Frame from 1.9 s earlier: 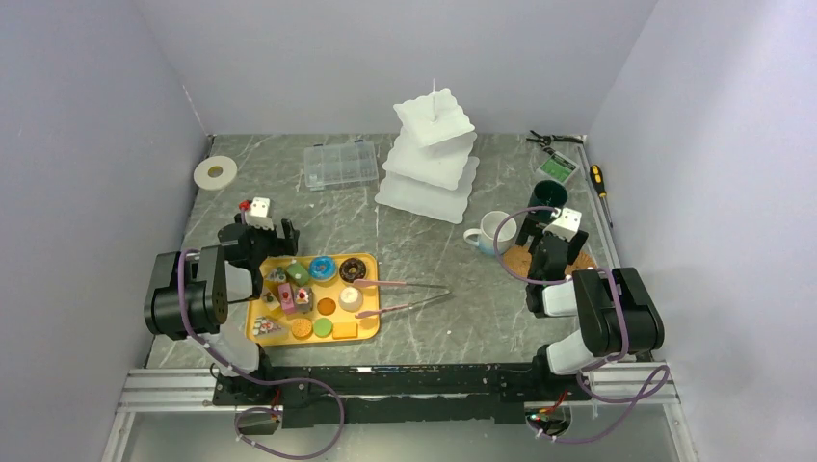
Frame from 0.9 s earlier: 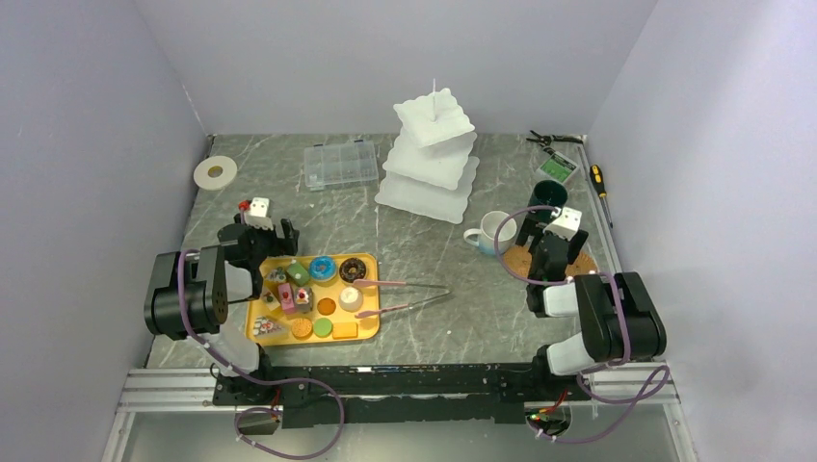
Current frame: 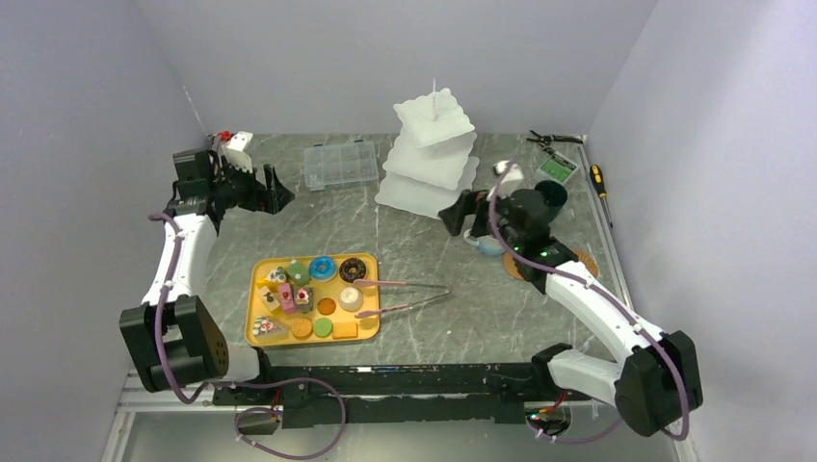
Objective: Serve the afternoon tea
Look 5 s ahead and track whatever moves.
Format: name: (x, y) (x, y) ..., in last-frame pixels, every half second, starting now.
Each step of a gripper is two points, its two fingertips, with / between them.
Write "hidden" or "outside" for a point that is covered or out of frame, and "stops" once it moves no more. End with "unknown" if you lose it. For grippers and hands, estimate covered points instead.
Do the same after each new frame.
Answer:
pink-tipped metal tongs: (401, 297) (401, 297) (401, 297) (399, 293) (394, 281) (385, 266) (370, 256) (361, 253) (358, 252) stops
robot's left gripper: (266, 188)/(293, 195) (280, 204)/(303, 213) (292, 215)/(312, 233) (291, 220)/(311, 240) (301, 223)/(317, 247) (321, 240)/(324, 274) (325, 254)/(323, 287) (330, 268)/(330, 269) (328, 256)/(327, 280) (324, 248)/(318, 274) (323, 250)/(318, 265)
robot's right gripper: (439, 212)/(470, 207) (396, 275)/(417, 248) (390, 300)/(401, 270) (387, 292)/(393, 275) (393, 279)/(394, 277) (386, 253)/(387, 251) (367, 243)/(368, 241) (352, 232)/(353, 230) (349, 234)/(350, 232) (340, 234)/(341, 232) (344, 240)/(345, 238)

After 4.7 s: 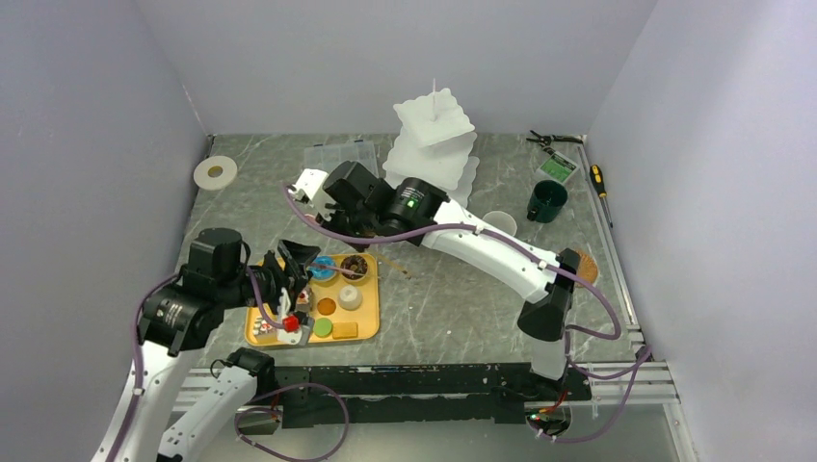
pink-tipped metal tongs: (356, 257) (356, 259) (356, 260) (357, 258) (357, 257) (342, 224) (323, 181) (319, 186) (319, 203) stops
robot's left gripper: (320, 249)/(314, 272) (324, 246)/(320, 257) (323, 239)/(319, 256) (320, 247)/(318, 257) (322, 245)/(321, 256) (306, 213)/(313, 230) (290, 176)/(307, 193) (302, 192)/(302, 192) (315, 204)/(325, 216) (292, 205)/(296, 216) (290, 191)/(291, 198)
robot's right gripper: (344, 239)/(346, 237) (343, 243)/(344, 241) (342, 242)/(343, 241) (342, 240)/(343, 238) (327, 245)/(342, 227) (365, 191)/(398, 160) (375, 208)/(403, 181) (346, 192)/(368, 173) (360, 210)/(394, 199) (392, 223)/(428, 211) (390, 232)/(424, 218)

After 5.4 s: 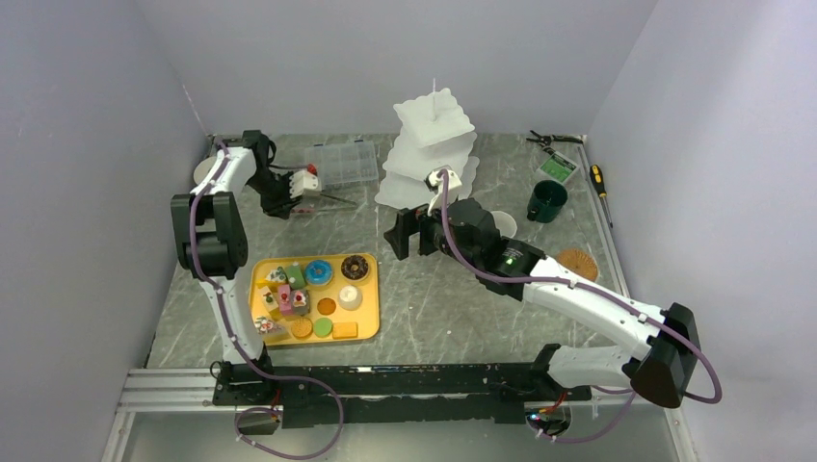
pink-tipped metal tongs: (314, 202) (314, 202) (314, 202) (314, 202) (314, 202) (315, 200) (322, 185) (340, 161) (353, 177) (365, 194) (371, 200)
robot's left gripper: (289, 210)/(289, 218) (288, 215)/(288, 221) (291, 224)/(291, 224) (291, 198)/(289, 226) (292, 198)/(289, 221) (287, 219)/(287, 221) (294, 194)/(294, 195) (321, 202)/(321, 203) (344, 242)/(344, 243) (351, 247)/(351, 247) (351, 243)/(351, 244)
robot's right gripper: (386, 233)/(420, 219) (384, 236)/(417, 221) (383, 237)/(415, 221) (381, 238)/(413, 221) (381, 237)/(413, 220) (385, 234)/(417, 217) (385, 235)/(416, 215) (376, 254)/(393, 218) (376, 227)/(385, 185) (370, 239)/(364, 196) (350, 232)/(352, 190)

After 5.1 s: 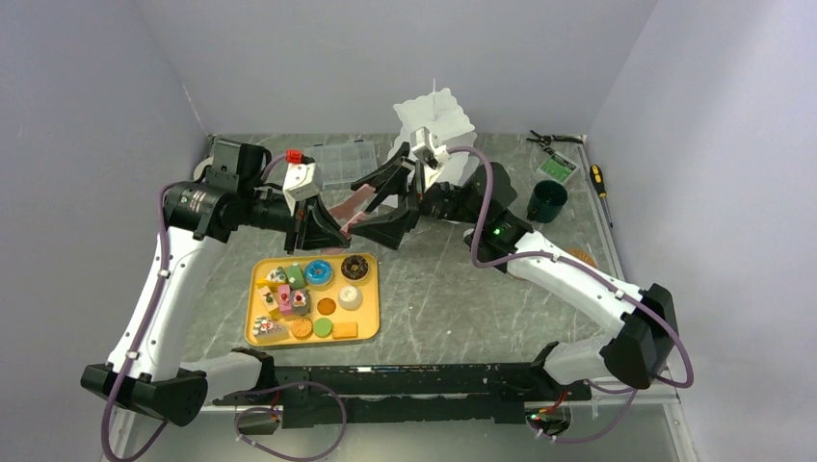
pink-tipped metal tongs: (370, 199) (368, 195) (368, 195) (368, 195) (369, 197) (369, 196) (367, 196) (367, 198) (377, 202) (399, 209) (408, 216)
robot's left gripper: (351, 242)/(351, 242) (348, 239)/(348, 240) (348, 238)/(348, 239) (348, 239)/(348, 240) (348, 237)/(348, 238) (347, 239)/(347, 240) (345, 239)/(345, 239) (344, 231)/(343, 244) (331, 209)/(338, 252) (273, 201)/(296, 221) (281, 226)/(289, 240)
robot's right gripper: (347, 228)/(350, 188) (348, 232)/(353, 192) (347, 226)/(351, 183) (344, 222)/(348, 186) (346, 219)/(349, 193) (353, 221)/(355, 188) (349, 220)/(351, 188) (345, 219)/(346, 197) (364, 210)/(372, 188) (383, 222)/(394, 199) (398, 233)/(409, 210)

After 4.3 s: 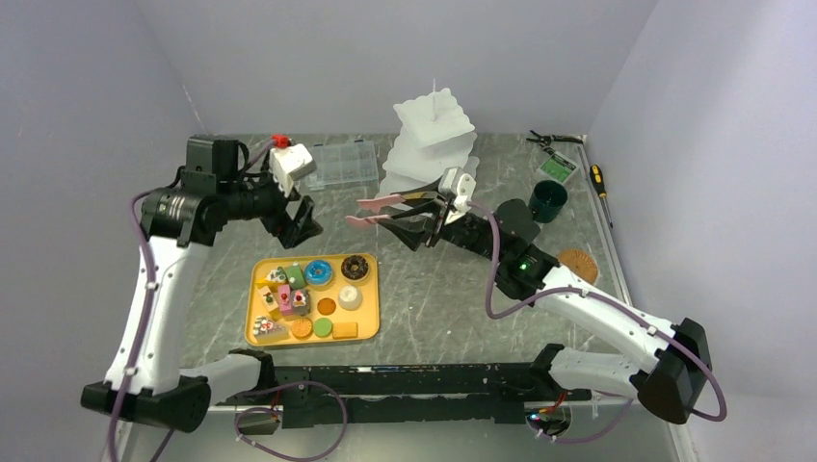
pink-tipped metal tongs: (396, 207) (405, 214) (414, 221) (424, 228) (423, 228) (423, 228) (424, 226) (427, 224) (431, 223) (438, 225) (440, 226)
yellow tray of toy pastries: (313, 300) (313, 300) (313, 300) (313, 300) (313, 300) (313, 300) (318, 276) (322, 263) stops
chocolate sprinkled donut: (354, 268) (354, 268) (354, 268) (354, 268) (354, 268) (354, 268) (358, 246) (365, 236) stops
robot's left gripper: (301, 197)/(322, 228) (272, 224)/(284, 239) (314, 233)/(317, 246) (307, 241)/(309, 254) (302, 251)/(302, 263) (303, 258)/(303, 260) (310, 238)/(310, 239) (319, 214)/(319, 231) (331, 143)/(340, 174) (403, 97)/(417, 129) (423, 95)/(439, 121)
robot's right gripper: (378, 219)/(389, 196) (394, 230)/(405, 207) (404, 236)/(415, 214) (407, 238)/(419, 216) (406, 239)/(417, 217) (406, 238)/(417, 216) (407, 236)/(419, 215) (408, 234)/(420, 215) (414, 232)/(426, 213) (420, 233)/(433, 215) (421, 232)/(434, 215)

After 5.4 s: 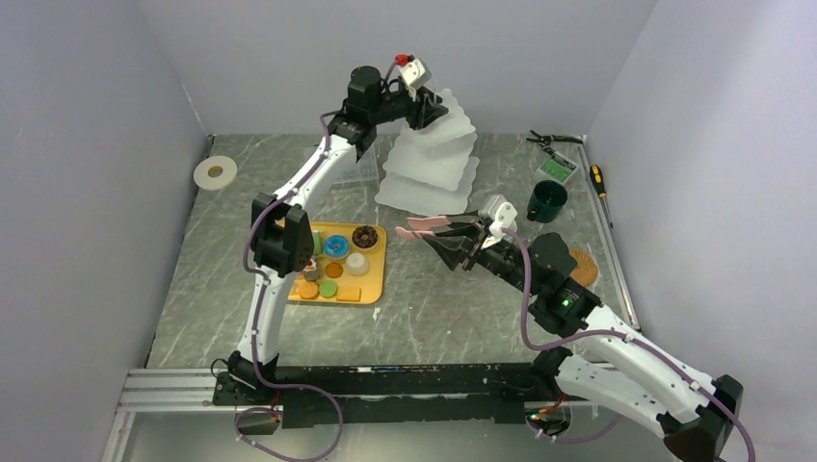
pink-tipped metal tongs: (442, 227) (438, 228) (431, 228) (422, 229) (405, 230) (387, 231) (379, 231) stops
robot's left gripper: (443, 102)/(448, 110) (439, 108)/(440, 110) (424, 107)/(432, 118) (391, 107)/(414, 131) (297, 127)/(329, 143) (278, 155)/(311, 171) stops
robot's right gripper: (424, 234)/(437, 216) (425, 233)/(438, 216) (420, 235)/(433, 218) (404, 237)/(416, 221) (377, 241)/(389, 225) (363, 228)/(379, 212) (359, 233)/(377, 216) stops

